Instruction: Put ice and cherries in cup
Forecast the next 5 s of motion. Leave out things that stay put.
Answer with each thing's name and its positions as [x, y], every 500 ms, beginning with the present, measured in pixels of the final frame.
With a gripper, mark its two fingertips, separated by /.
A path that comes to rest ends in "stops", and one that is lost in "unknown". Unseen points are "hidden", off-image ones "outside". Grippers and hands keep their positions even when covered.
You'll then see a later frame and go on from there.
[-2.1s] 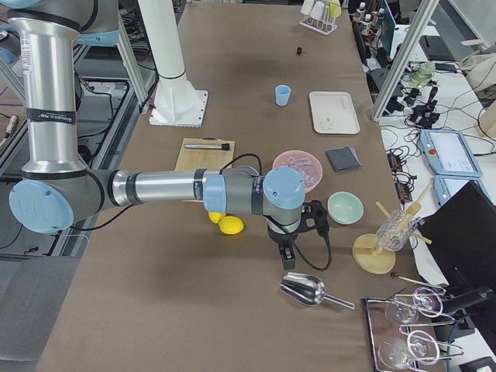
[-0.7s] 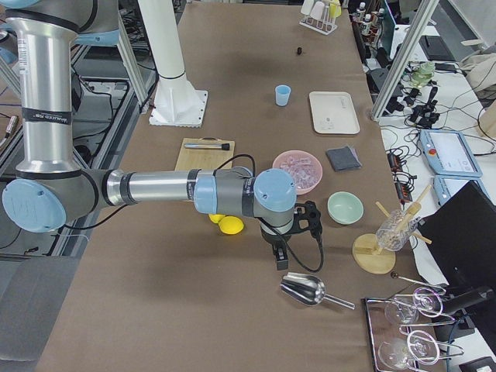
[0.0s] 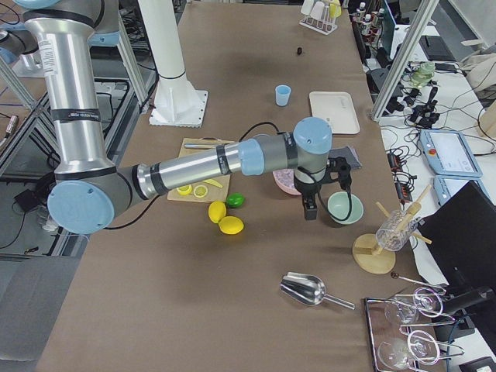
clear ice cube: hidden hidden [302, 181] [302, 181] [302, 181] [302, 181] [301, 181] [301, 179] [301, 169] [302, 154] [299, 128]
robot's right gripper: [301, 195]/[306, 221] [304, 151]/[309, 171] [306, 156]/[313, 174] [304, 157]/[313, 175] [298, 164]/[306, 180] [295, 167]/[303, 183] [295, 170]/[302, 183] [296, 173]/[301, 181] [299, 170]/[302, 174] [301, 160]/[303, 164] [304, 122]/[305, 126]

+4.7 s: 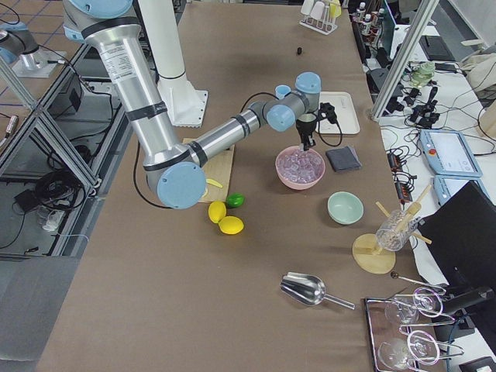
clear ice cube: [302, 147] [297, 114] [292, 103] [286, 94] [283, 89] hidden hidden hidden hidden hidden hidden
robot's right gripper: [304, 147]/[306, 151] [299, 107]/[300, 111] [288, 87]/[289, 90] [287, 85]/[288, 88] [285, 85]/[286, 88] [286, 82]/[287, 90] [292, 106]/[297, 121] [289, 143]/[299, 158] [290, 153]/[300, 168] [292, 160]/[301, 173] [291, 162]/[299, 172]

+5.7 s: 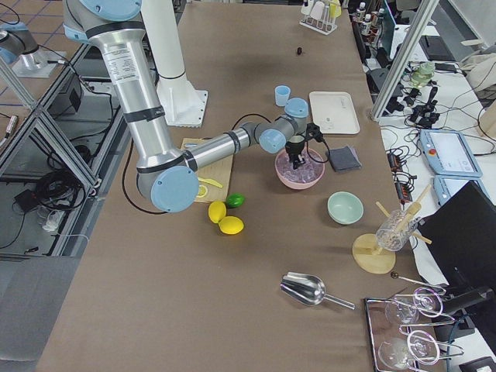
clear ice cube: [295, 167] [294, 159] [294, 151] [292, 121] [288, 94] [285, 84] [284, 86] hidden hidden hidden hidden
robot's right gripper: [291, 162]/[296, 169] [292, 158]/[295, 164] [294, 142]/[298, 147] [295, 102]/[296, 107] [292, 78]/[292, 83] [287, 80]/[287, 85] [283, 83]/[284, 87] [282, 83]/[283, 89] [293, 85]/[296, 97] [310, 130]/[316, 144] [308, 153]/[317, 170]

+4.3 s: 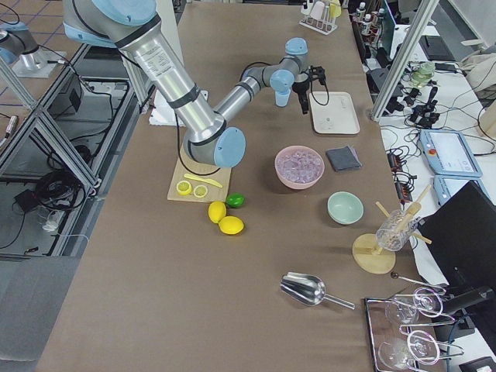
robot's right gripper: [304, 110]/[309, 123] [309, 153]/[318, 169] [306, 146]/[315, 162] [304, 148]/[313, 163] [306, 147]/[315, 162] [308, 149]/[316, 163] [307, 152]/[316, 165] [307, 154]/[316, 168] [309, 156]/[315, 165] [310, 158]/[313, 162] [310, 156]/[312, 160]

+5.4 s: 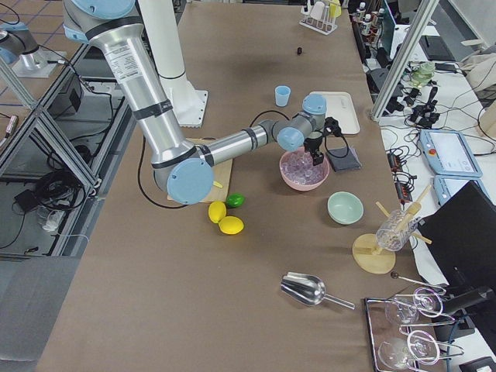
clear ice cube: [308, 177] [308, 177] [308, 177] [308, 177] [307, 177] [307, 176] [307, 176] [306, 169] [305, 152] [305, 134] [299, 109]
robot's right gripper: [308, 153]/[314, 163] [304, 153]/[313, 169] [303, 159]/[312, 174] [300, 164]/[310, 179] [300, 166]/[308, 179] [302, 166]/[308, 177] [303, 169]/[307, 176] [304, 171]/[307, 175] [306, 166]/[308, 170] [306, 136]/[308, 139] [297, 98]/[298, 102]

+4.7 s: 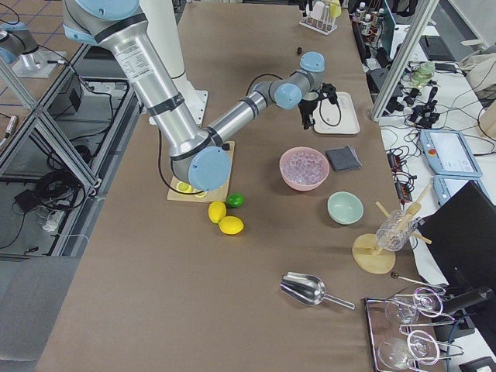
clear ice cube: [305, 127] [296, 96] [290, 91] [285, 88] [282, 86] hidden hidden hidden hidden hidden hidden
robot's left gripper: [311, 11]/[305, 17] [313, 16]/[306, 22] [312, 22]/[305, 28] [311, 24]/[304, 30] [311, 24]/[303, 30] [311, 24]/[303, 30] [311, 26]/[304, 32] [308, 38]/[300, 44] [304, 40]/[296, 47] [307, 40]/[299, 48] [307, 41]/[300, 48]
robot's right gripper: [303, 118]/[304, 122] [295, 92]/[296, 95] [291, 84]/[292, 87] [287, 83]/[287, 86] [282, 84]/[283, 87] [283, 86]/[284, 89] [282, 82]/[285, 91] [292, 98]/[297, 111] [299, 122]/[306, 140] [284, 153]/[294, 173] [268, 171]/[277, 192]

